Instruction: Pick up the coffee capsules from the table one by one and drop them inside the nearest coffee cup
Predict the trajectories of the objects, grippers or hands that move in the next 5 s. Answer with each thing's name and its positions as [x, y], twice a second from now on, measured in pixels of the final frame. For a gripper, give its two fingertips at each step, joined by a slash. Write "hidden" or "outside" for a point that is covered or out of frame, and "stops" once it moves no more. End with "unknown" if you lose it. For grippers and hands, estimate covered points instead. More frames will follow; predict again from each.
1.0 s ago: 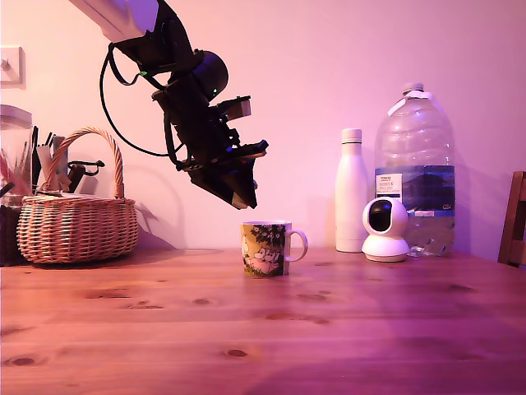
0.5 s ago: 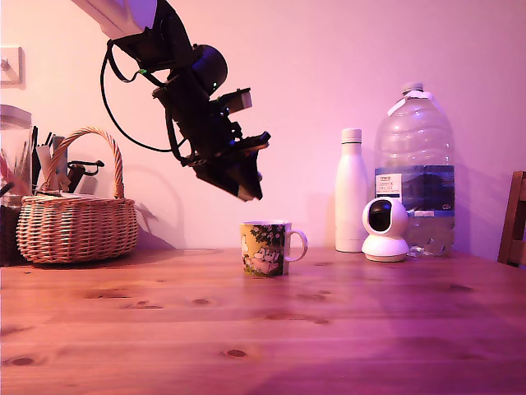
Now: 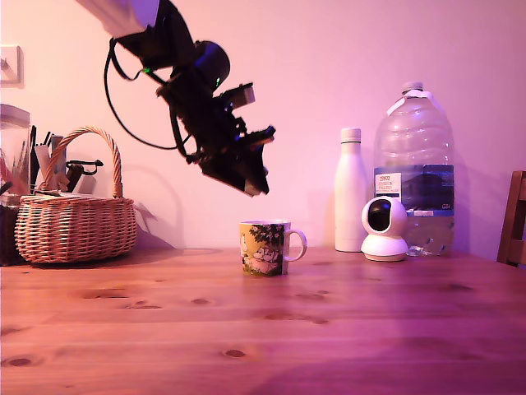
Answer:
small coffee capsule: [254, 187] [255, 180] [256, 194] [256, 203] [258, 204] hidden hidden hidden hidden hidden hidden
gripper: [256, 192]/[267, 190] [254, 181]/[265, 179] [257, 202]/[268, 200] [256, 211]/[268, 209] [259, 211]/[272, 210] [253, 209]/[289, 204] [267, 206]/[294, 202] [277, 194]/[280, 193] [258, 102]/[258, 102] [241, 58]/[241, 58] [213, 84]/[213, 84]

